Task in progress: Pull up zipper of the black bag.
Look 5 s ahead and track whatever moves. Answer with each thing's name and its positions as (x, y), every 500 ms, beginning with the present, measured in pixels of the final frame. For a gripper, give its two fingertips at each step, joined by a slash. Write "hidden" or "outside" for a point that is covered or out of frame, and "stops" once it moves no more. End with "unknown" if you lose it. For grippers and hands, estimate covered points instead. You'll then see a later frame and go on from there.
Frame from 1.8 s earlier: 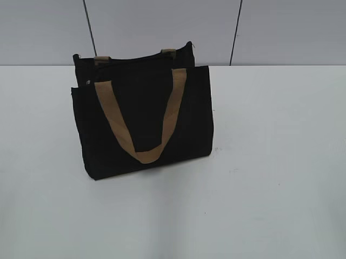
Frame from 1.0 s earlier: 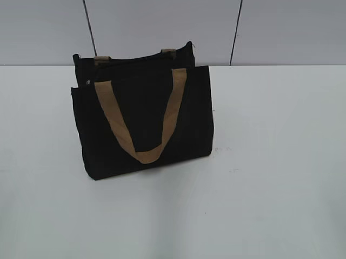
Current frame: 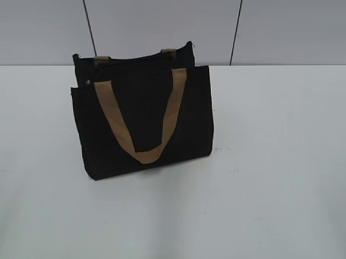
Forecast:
robot's left gripper: outside outside (13, 112)/(30, 132) (51, 102)/(63, 115) (74, 99)/(80, 115) (85, 111)/(90, 127) (90, 112)/(96, 127) (94, 118)/(98, 129) (89, 116)/(90, 118) (72, 74)/(73, 77) (58, 50)/(59, 52)

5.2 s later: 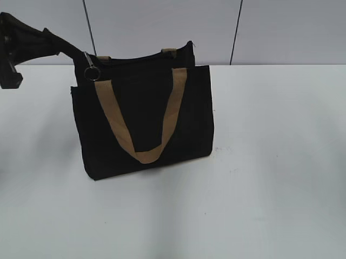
robot's left gripper: (56, 44)/(56, 46) (54, 26)/(56, 27) (56, 26)/(57, 26) (62, 26)/(63, 26) (62, 26)/(63, 26) (62, 26)/(63, 27) (62, 30)/(63, 30) (61, 29)/(62, 30) (60, 29)/(61, 30) (58, 43)/(59, 44) (47, 64)/(48, 65)
robot's right gripper: outside outside (140, 16)/(153, 1) (110, 21)/(119, 8) (103, 60)/(109, 49) (99, 67)/(105, 57) (93, 68)/(99, 58) (95, 72)/(99, 64) (97, 68)/(97, 68) (98, 70)/(98, 70) (110, 71)/(110, 71)

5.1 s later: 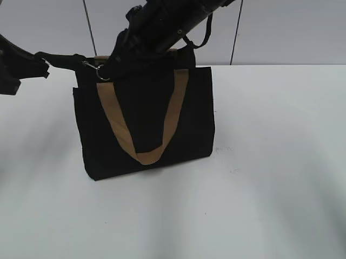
robot's left gripper: (45, 67)/(46, 68) (38, 82)/(39, 83) (31, 87)/(32, 88) (26, 89)/(27, 90) (25, 89)/(26, 90) (26, 88)/(27, 90) (27, 79)/(42, 97) (29, 87)/(40, 103) outside/(1, 118) outside outside
robot's right gripper: (110, 71)/(110, 71) (116, 63)/(116, 63) (129, 56)/(129, 56) (157, 49)/(157, 49) (187, 47)/(187, 47) (194, 45)/(194, 45) (196, 48)/(206, 47) (230, 58)/(237, 49) (292, 40)/(303, 27) (330, 13)/outside outside

